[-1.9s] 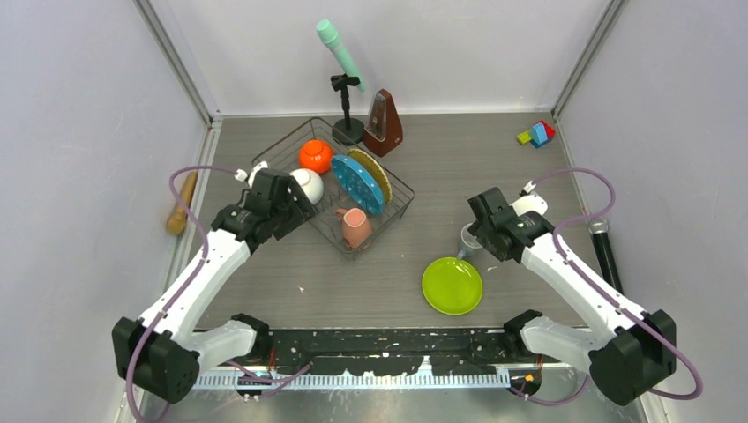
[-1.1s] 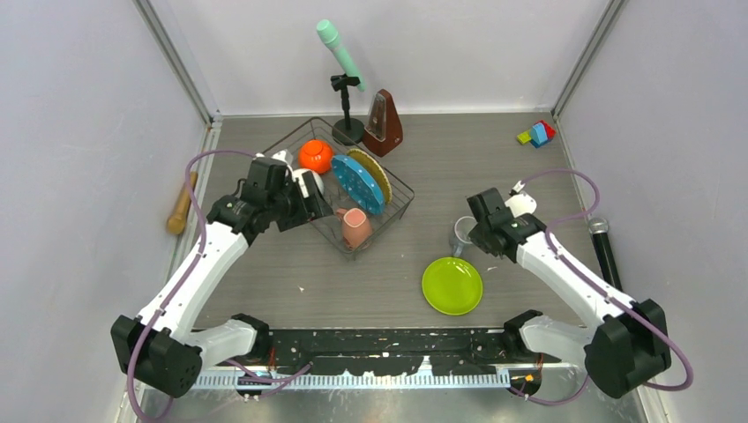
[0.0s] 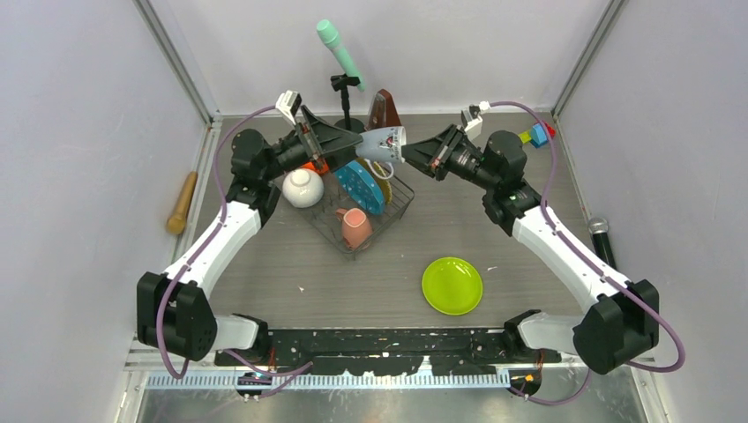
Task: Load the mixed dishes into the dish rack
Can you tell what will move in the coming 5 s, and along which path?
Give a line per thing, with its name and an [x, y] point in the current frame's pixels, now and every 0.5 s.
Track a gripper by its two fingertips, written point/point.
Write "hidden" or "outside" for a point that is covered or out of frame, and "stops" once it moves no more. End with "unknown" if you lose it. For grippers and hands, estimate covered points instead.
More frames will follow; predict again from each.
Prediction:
gray-blue mug: [381, 147] [367, 150] [364, 152] [350, 153] [305, 158] hidden hidden [280, 169] stops
robot's left gripper: [362, 150]/[361, 136] [365, 154]/[363, 140] [367, 159]/[365, 150] [356, 164]/[356, 152] [294, 160]/[310, 144] [264, 164]/[287, 156] [270, 140]/[292, 147] [275, 151]/[294, 161] [284, 165]/[303, 172] [281, 164]/[299, 173] [275, 161]/[303, 173]
robot's right gripper: [397, 151]/[397, 152] [383, 152]/[383, 153] [379, 155]/[379, 155] [385, 149]/[396, 159] [438, 143]/[456, 155] [443, 154]/[465, 165] [444, 153]/[466, 163] [444, 156]/[466, 166] [446, 163]/[468, 174] [445, 168]/[473, 181] [456, 210]/[488, 224]

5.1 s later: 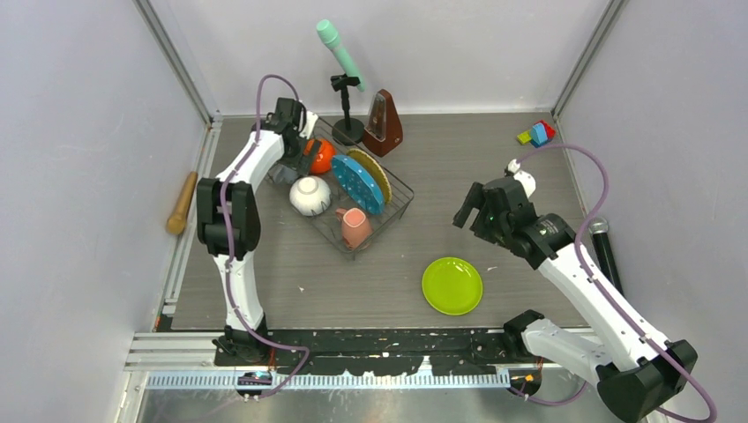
lime green plate: [452, 286] [452, 286] [452, 286] [443, 271] [440, 241] [427, 219] [412, 210] [409, 212] [394, 214] [393, 214] [373, 187]
robot's left gripper: [275, 159]/[302, 171] [278, 133]/[310, 141] [306, 166]/[336, 169] [308, 178]/[337, 181] [328, 192]/[351, 190] [361, 197]/[377, 194] [379, 197]/[390, 196] [387, 201]/[388, 201] [374, 195]/[374, 196] [370, 192]/[375, 198] [294, 179]/[329, 182]
robot's right gripper: [456, 217]/[488, 231] [463, 258]/[489, 275] [465, 280]/[490, 301] [466, 288]/[466, 288] [466, 260]/[467, 260] [461, 225]/[462, 225] [445, 215]/[446, 215] [434, 207]/[449, 210] [421, 199]/[436, 195] [419, 201]/[419, 200] [410, 171]/[410, 171]

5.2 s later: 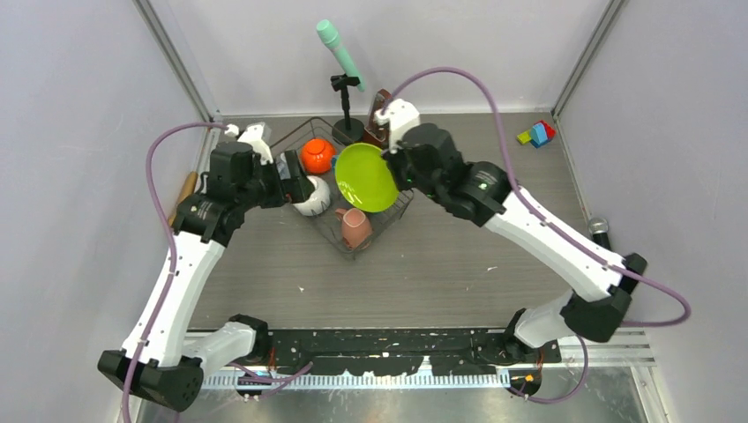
gray-blue mug: [289, 166] [289, 166] [289, 166] [289, 166] [289, 166] [289, 166] [289, 166] [289, 166] [289, 166] [290, 166] [306, 156]
lime green plate: [367, 178] hidden [334, 180] [337, 184] [339, 187] [343, 186] [348, 187] [350, 192] [351, 194] [351, 194] [368, 183]
wire dish rack: [333, 186] [333, 186] [333, 186] [333, 186] [333, 186] [333, 186] [333, 186] [333, 186] [333, 186] [333, 186] [352, 174]
white bowl: [310, 195] [310, 195] hidden hidden hidden hidden hidden hidden [310, 195] [311, 195] [330, 182]
orange bowl: [318, 157] [318, 157] [318, 157] [318, 157] [318, 157] [318, 157] [318, 157] [318, 157] [318, 157] [318, 157] [334, 146]
blue dotted plate: [358, 183] [358, 183] [358, 183] [358, 183] [358, 183] [358, 183] [359, 182] [359, 182] hidden [359, 182] [376, 174]
yellow plate: hidden [369, 176] [369, 176] [369, 176] [369, 176] [369, 176] [369, 176] [369, 176] hidden [369, 176] [387, 165]
pink mug: [355, 227] [355, 227] hidden hidden hidden hidden hidden hidden [355, 227] [355, 227] [375, 214]
robot's left gripper: [278, 190]/[313, 185] [257, 214]/[288, 197] [254, 219]/[285, 200] [253, 221]/[285, 202] [256, 225]/[287, 207] [257, 225]/[288, 207] [257, 225]/[288, 206] [257, 225]/[288, 206] [278, 229]/[304, 210] [311, 222]/[318, 215] [340, 209]/[345, 205]
robot's right gripper: [390, 163]/[390, 162] [344, 166]/[345, 165] [336, 166]/[336, 166] [340, 173]/[340, 173] [342, 176]/[343, 175] [343, 173]/[344, 173] [351, 172]/[352, 172] [352, 186]/[364, 171] [354, 176]/[376, 159] [436, 176]/[465, 173] [468, 189]/[495, 195]

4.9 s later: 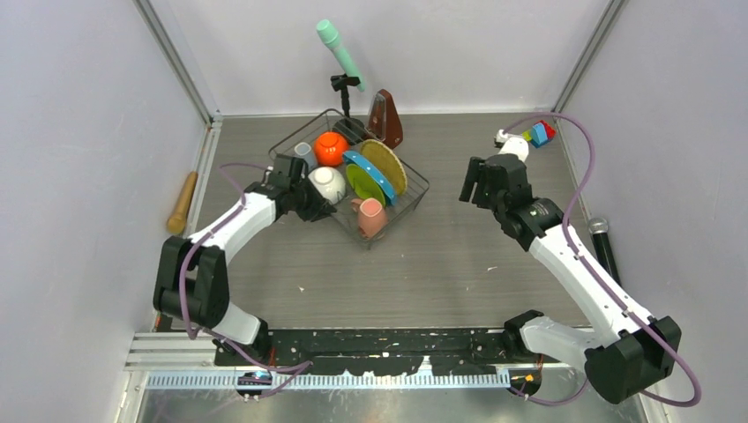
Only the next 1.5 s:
white bowl: [325, 186] [340, 176] stops
blue dotted plate: [372, 176] [385, 168] stops
robot's left gripper: [332, 213]/[334, 211] [319, 206]/[340, 192] [257, 224]/[289, 211] [247, 222]/[279, 216]
robot's right gripper: [465, 186]/[492, 190] [478, 185]/[505, 195] [506, 192]/[535, 205] [496, 201]/[526, 211]

